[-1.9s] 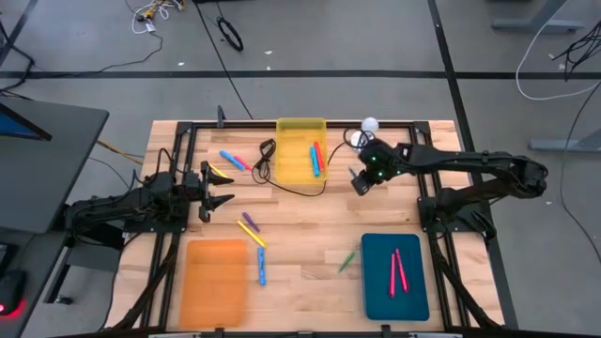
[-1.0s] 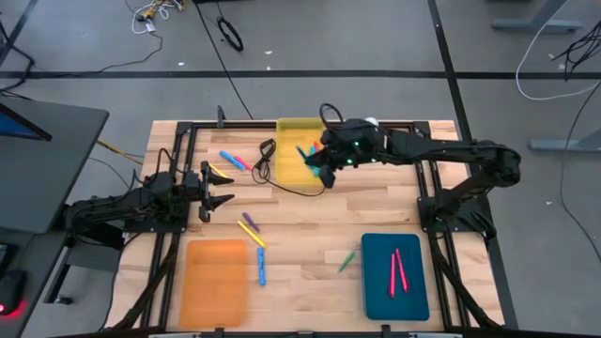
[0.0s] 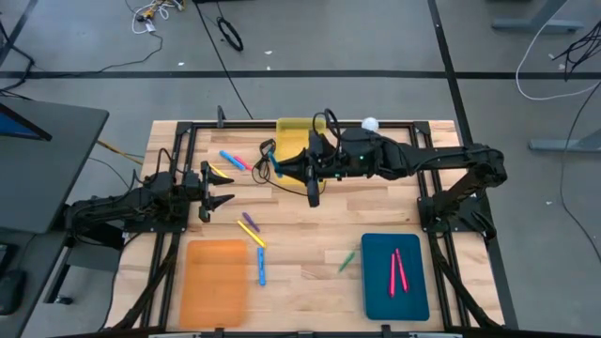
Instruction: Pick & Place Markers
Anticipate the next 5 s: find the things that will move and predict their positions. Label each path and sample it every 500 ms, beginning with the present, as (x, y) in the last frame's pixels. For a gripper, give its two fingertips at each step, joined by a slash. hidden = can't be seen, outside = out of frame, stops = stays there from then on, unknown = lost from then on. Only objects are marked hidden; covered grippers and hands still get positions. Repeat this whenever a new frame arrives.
teal-blue marker: (275, 165) (278, 161) (281, 156) (284, 151) (285, 155) (286, 157) (282, 157) (264, 159) (242, 176) (217, 204) (207, 214)
robot's left gripper: (235, 181)/(235, 196) (235, 186)/(234, 200) (222, 167)/(220, 183) (240, 141)/(237, 157) (283, 141)/(280, 161) (296, 146)/(293, 162) (294, 156)/(294, 159) (275, 150)/(274, 154) (249, 173)/(249, 176) (225, 204)/(225, 206) (207, 218)/(207, 220)
robot's right gripper: (276, 168)/(276, 168) (276, 169)/(276, 168) (275, 164)/(275, 164) (284, 155)/(284, 155) (287, 158)/(287, 157) (287, 160)/(287, 160) (287, 161)/(287, 159) (296, 161)/(296, 153) stops

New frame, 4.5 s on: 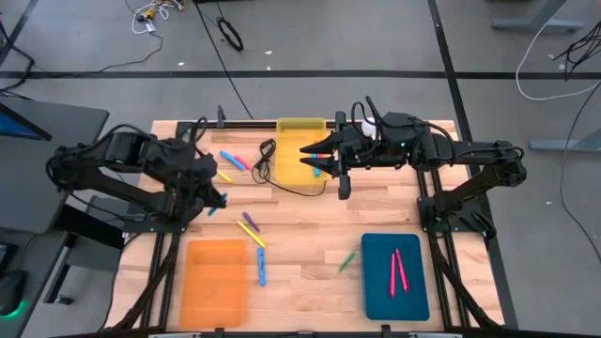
teal-blue marker: (217, 204) (207, 214) (197, 225) (190, 234) hidden hidden (219, 270) (222, 273) (216, 273) stops
robot's left gripper: (225, 204)/(225, 206) (207, 218)/(207, 220) (201, 222)/(203, 223) (192, 231)/(195, 231) (194, 244)/(197, 244) (205, 253)/(208, 253) (217, 263)/(219, 263) (222, 270)/(225, 270) (219, 270)/(232, 270) (217, 264)/(231, 265) (222, 242)/(234, 246)

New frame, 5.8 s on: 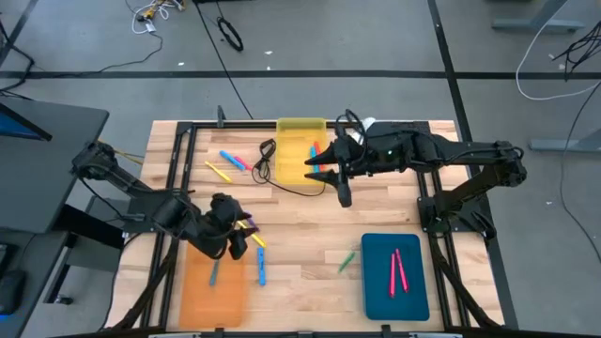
robot's left gripper: (252, 216)/(259, 228) (268, 192)/(271, 209) (270, 179)/(270, 196) (270, 180)/(270, 197) (270, 181)/(270, 198) (271, 184)/(270, 201) (271, 185)/(270, 202) (271, 187)/(270, 204) stops
robot's right gripper: (305, 175)/(305, 164) (312, 197)/(310, 178) (322, 219)/(318, 200) (349, 238)/(341, 220) (368, 236)/(356, 221) (363, 239)/(351, 224) (360, 251)/(348, 239) (358, 260)/(345, 249) (355, 264)/(342, 254) (348, 268)/(336, 258) (346, 266)/(336, 257)

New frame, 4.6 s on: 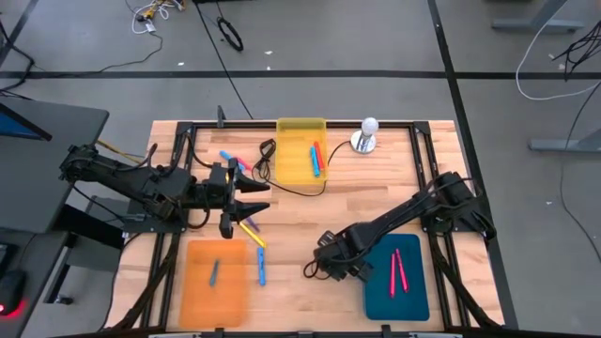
green marker: hidden hidden hidden hidden hidden (339, 231) (318, 215) (308, 184) (293, 176) (286, 179) (274, 178)
robot's left gripper: (271, 188)/(270, 205) (271, 191)/(270, 209) (271, 191)/(270, 209) (271, 191)/(270, 208) (271, 189)/(270, 206) (271, 188)/(270, 205) (270, 183)/(270, 201) (274, 164)/(274, 182) (290, 166)/(289, 185) (296, 176)/(294, 194) (295, 180)/(295, 184)
robot's right gripper: (347, 267)/(336, 257) (345, 265)/(338, 259) (344, 262)/(344, 262) (343, 254)/(343, 254) (344, 244)/(344, 243) (338, 233)/(338, 233) (315, 213)/(315, 213) (310, 173)/(310, 173) (287, 176)/(287, 176) stops

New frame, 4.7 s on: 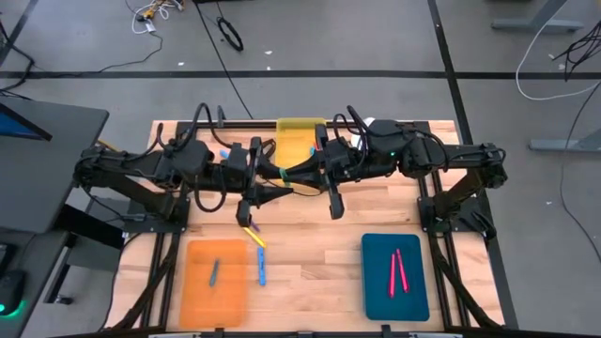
green marker: (285, 179) (268, 177) (251, 175) (229, 184) (205, 201) hidden hidden hidden hidden hidden hidden
robot's left gripper: (296, 176)/(294, 189) (294, 180)/(293, 184) (267, 174)/(268, 178) (230, 186)/(231, 188) (210, 204)/(212, 205) (201, 220)/(204, 220) (199, 240)/(202, 240) (215, 262)/(218, 262) (216, 266)/(219, 266) (223, 273)/(226, 273) (222, 277)/(230, 278)
robot's right gripper: (284, 177)/(284, 177) (284, 177)/(283, 173) (287, 173)/(287, 156) (295, 155)/(297, 136) (305, 132)/(307, 113) stops

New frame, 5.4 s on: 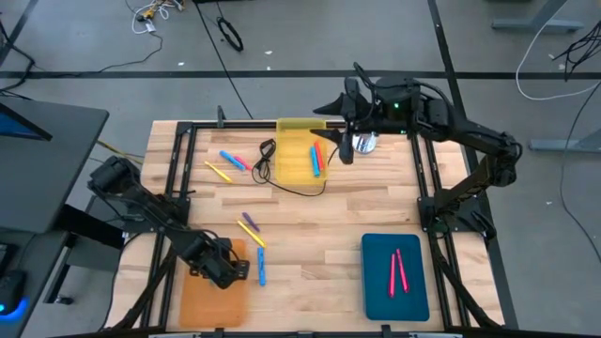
robot's left gripper: (223, 278)/(236, 279) (224, 273)/(236, 275) (234, 244)/(241, 248) (227, 199)/(228, 209) (220, 183)/(219, 199) (220, 182)/(220, 199) (223, 194)/(221, 212) (237, 207)/(232, 223) (247, 213)/(240, 228) (258, 216)/(249, 229) (261, 226)/(252, 236)
robot's right gripper: (311, 130)/(313, 113) (324, 132)/(326, 115) (325, 133)/(327, 117) (321, 136)/(323, 120) (321, 137)/(323, 122) (321, 137)/(323, 121) (321, 138)/(323, 122) (321, 138)/(323, 122) (321, 140)/(323, 124) (322, 148)/(323, 131) (322, 149)/(323, 133)

